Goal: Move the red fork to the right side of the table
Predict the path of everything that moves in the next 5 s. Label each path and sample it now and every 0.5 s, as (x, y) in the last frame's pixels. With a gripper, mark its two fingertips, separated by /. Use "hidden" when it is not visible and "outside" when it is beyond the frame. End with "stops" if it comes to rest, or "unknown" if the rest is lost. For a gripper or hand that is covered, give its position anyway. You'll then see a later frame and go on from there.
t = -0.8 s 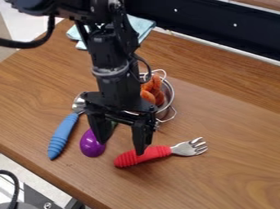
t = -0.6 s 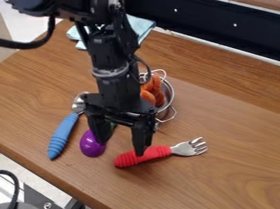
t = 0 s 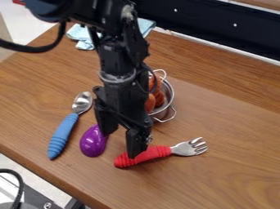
red-handled fork: (160, 153) (160, 153) (159, 156) (159, 159) (158, 162) (165, 174) (165, 178) (165, 176) (180, 164) (195, 153) (197, 153)
black robot gripper: (106, 135)/(133, 158) (128, 143)/(145, 172) (132, 152)/(145, 174) (135, 160)/(145, 176) (139, 169)/(146, 178) (145, 182)/(155, 193) (144, 186)/(158, 197) (143, 187)/(161, 198) (159, 177)/(178, 186) (175, 166)/(196, 174) (174, 162)/(204, 171)

